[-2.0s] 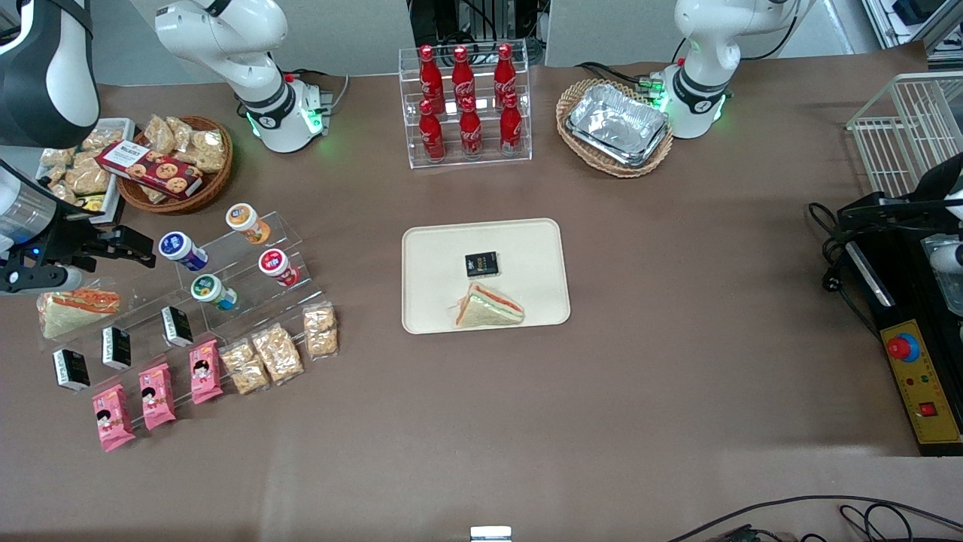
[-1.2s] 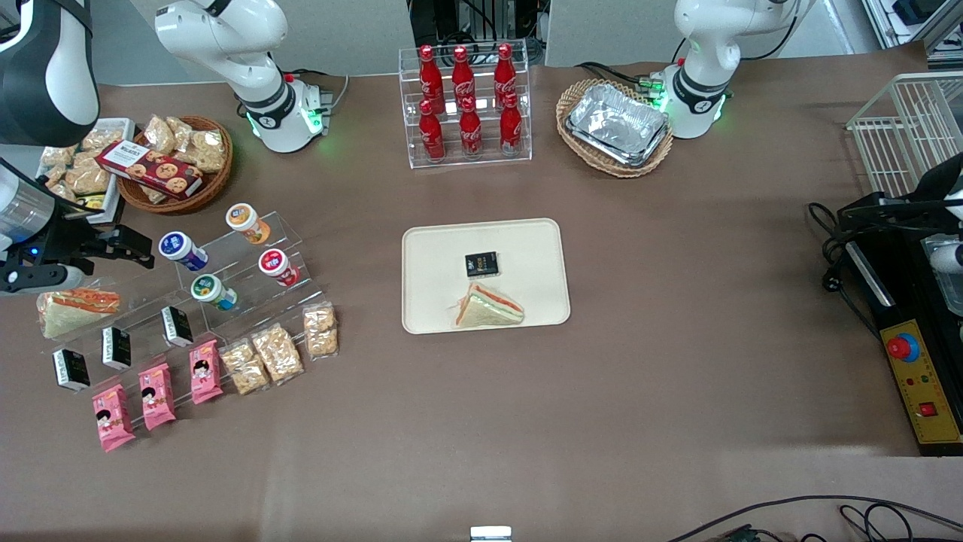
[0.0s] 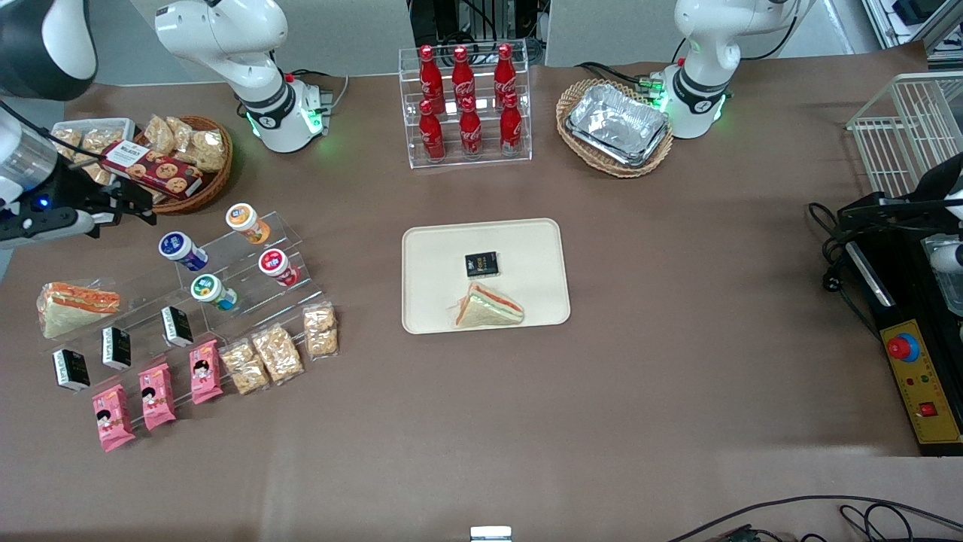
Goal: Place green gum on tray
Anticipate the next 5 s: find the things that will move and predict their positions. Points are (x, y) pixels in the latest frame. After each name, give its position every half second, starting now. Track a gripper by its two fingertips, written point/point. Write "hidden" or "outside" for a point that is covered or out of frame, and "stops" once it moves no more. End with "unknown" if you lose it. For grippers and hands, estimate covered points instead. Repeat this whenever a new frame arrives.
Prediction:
green gum bottle: (214, 292) (214, 292) (214, 292) (214, 292) (214, 292) (214, 292) (214, 292) (209, 294) (180, 276) (206, 249) (302, 235)
gripper: (102, 234)/(154, 222) (135, 264)/(183, 252) (173, 288)/(217, 277) (185, 295)/(227, 285) (189, 293)/(230, 283) (192, 295)/(232, 285) (202, 295)/(227, 289) (199, 297)/(224, 291) (151, 274)/(180, 266) (180, 248)/(211, 240) (299, 209)/(330, 208)

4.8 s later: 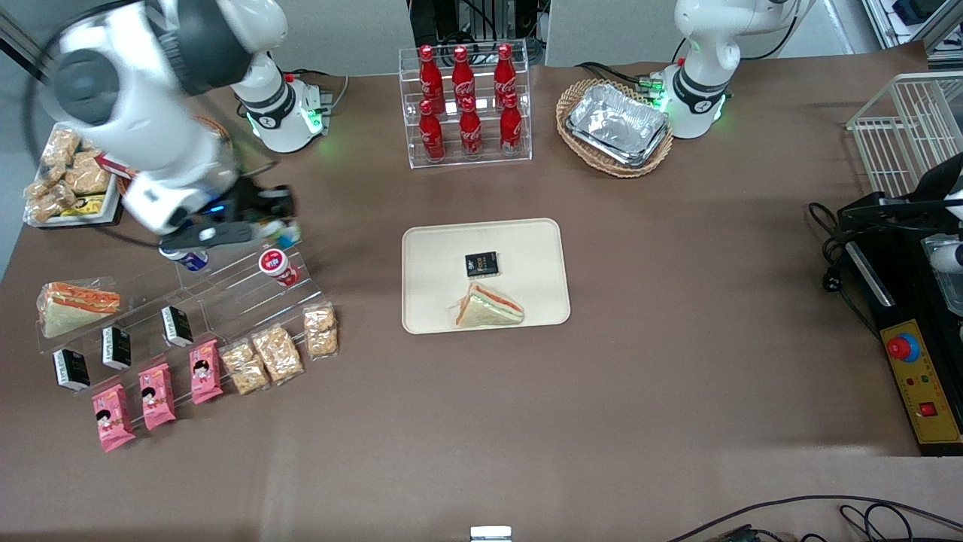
green gum bottle: (277, 232) (345, 239) (404, 247) (415, 251) (423, 252) stops
gripper: (258, 225)/(289, 222) (348, 211)/(378, 212) (391, 243)/(416, 244) (399, 251)/(423, 252) (411, 247)/(434, 248) (414, 249)/(436, 251) (419, 248)/(442, 251) (412, 246)/(448, 251) (389, 255)/(427, 259) (292, 235)/(339, 239) (178, 232)/(229, 230)

